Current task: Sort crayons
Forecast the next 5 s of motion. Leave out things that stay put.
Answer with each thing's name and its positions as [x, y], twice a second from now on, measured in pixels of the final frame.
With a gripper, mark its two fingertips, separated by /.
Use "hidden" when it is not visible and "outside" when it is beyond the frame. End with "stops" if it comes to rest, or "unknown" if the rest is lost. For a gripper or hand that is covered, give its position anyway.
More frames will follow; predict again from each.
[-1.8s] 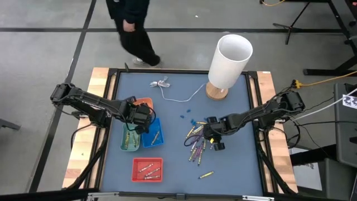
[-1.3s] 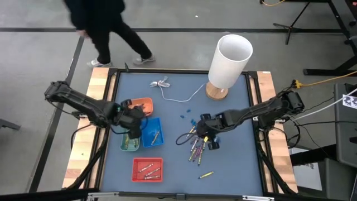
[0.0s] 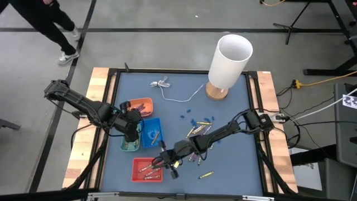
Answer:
robot's left gripper: [140, 121]/[140, 123] [141, 121]/[142, 124] [155, 125]/[155, 128] [181, 127]/[181, 129] [196, 127]/[197, 131] [201, 126]/[202, 131] [192, 129]/[194, 134] [189, 132]/[191, 137] [188, 133]/[189, 135] [189, 133]/[189, 133] [186, 130]/[186, 130]
robot's right gripper: [152, 168]/[151, 166] [153, 166]/[151, 161] [167, 163]/[164, 158] [206, 148]/[203, 142] [214, 131]/[213, 126] [213, 128]/[212, 122] stops

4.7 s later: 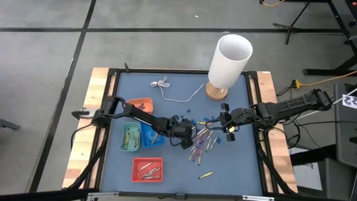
pale pink crayon: [204, 132] [204, 132] [204, 132] [204, 132] [204, 132] [204, 132] [205, 132] [206, 132] [202, 130] [187, 130] [172, 148]
robot's left gripper: [188, 132]/[188, 132] [180, 130]/[180, 130] [152, 137]/[152, 137] [152, 134]/[153, 135] [152, 134]/[154, 136] [152, 134]/[155, 136] [153, 134]/[155, 136] [153, 134]/[155, 136] [151, 135]/[153, 137] [144, 146]/[145, 150] [142, 148]/[142, 152]
robot's right gripper: [213, 128]/[212, 122] [213, 128]/[212, 123] [214, 128]/[213, 123] [217, 138]/[215, 132] [212, 130]/[211, 125] [213, 133]/[211, 128] [212, 133]/[211, 129] [211, 130]/[211, 129] [209, 129]/[209, 128] [190, 132]/[190, 131] [170, 148]/[170, 148]

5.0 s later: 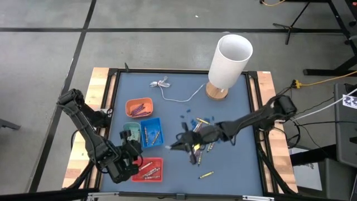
pale pink crayon: [172, 148] [155, 169] stops
yellow-green crayon: [206, 175] [206, 175] [206, 175] [206, 175] [206, 175] hidden hidden hidden hidden [172, 170] [166, 166]
robot's left gripper: [142, 148]/[142, 152] [142, 149]/[143, 153] [142, 149]/[143, 153] [142, 150]/[143, 154] [143, 151]/[144, 155] [144, 152]/[144, 155] [145, 153]/[145, 157] [145, 153]/[146, 157] [147, 156]/[148, 159] [151, 153]/[152, 157] [143, 164]/[143, 168]
robot's right gripper: [170, 148]/[170, 148] [156, 169]/[156, 168] [155, 166]/[155, 166] [156, 169]/[155, 164] [179, 176]/[177, 171] [204, 178]/[203, 173] [207, 177]/[206, 172] [209, 176]/[208, 173] [206, 174]/[206, 173] [185, 171]/[185, 171] [160, 159]/[160, 158]

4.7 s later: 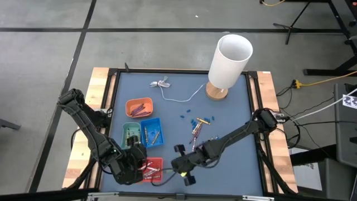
yellow-green crayon: [172, 170] [162, 163] [152, 157] [148, 155] [148, 155] [147, 155] [146, 154] [146, 154] hidden hidden hidden
robot's left gripper: [148, 158]/[149, 161] [146, 160]/[147, 164] [148, 156]/[149, 160] [149, 155]/[150, 159] [150, 154]/[151, 158] [150, 154]/[151, 157] [150, 155]/[150, 155] [150, 155]/[150, 155] [132, 137]/[132, 137] [132, 134]/[132, 135] [130, 132]/[132, 134]
robot's right gripper: [174, 170]/[174, 169] [155, 156]/[155, 155] [151, 155]/[151, 154] [149, 155]/[149, 154] [149, 154]/[149, 153] [149, 153]/[149, 152] [149, 153]/[149, 153] [151, 156]/[151, 150] [174, 154]/[173, 148] [185, 154]/[184, 149] [198, 164]/[196, 159]

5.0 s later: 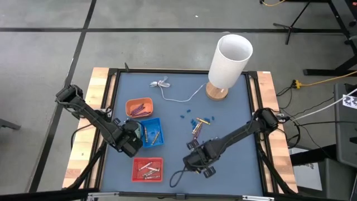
green crayon: hidden hidden hidden hidden hidden [168, 176] [158, 173] [152, 171] [152, 167] hidden hidden
robot's left gripper: [130, 132]/[132, 134] [131, 133]/[134, 136] [131, 133]/[134, 136] [141, 140]/[143, 143] [152, 148]/[153, 152] [156, 161]/[155, 166] [160, 164]/[158, 169] [162, 164]/[160, 169] [162, 164]/[161, 169] [161, 166]/[161, 168] [161, 167]/[161, 167]
robot's right gripper: [198, 164]/[196, 159] [202, 164]/[198, 160] [202, 162]/[200, 160] [201, 162]/[200, 161] [191, 166]/[191, 166] [165, 178]/[165, 178] [157, 175]/[156, 174] [153, 171]/[153, 170] [152, 166]/[152, 165] stops

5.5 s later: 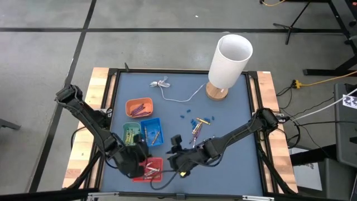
robot's left gripper: [153, 157]/[153, 157] [136, 138]/[136, 138] [132, 136]/[133, 137] [132, 136]/[134, 139] [133, 137]/[135, 140] stops
robot's right gripper: [167, 158]/[166, 153] [188, 156]/[187, 151] [201, 151]/[201, 146] [210, 143]/[210, 138] [223, 136]/[224, 131] [214, 144]/[217, 142] [210, 144]/[213, 142] [209, 144]/[212, 142] [211, 142]/[214, 140] stops

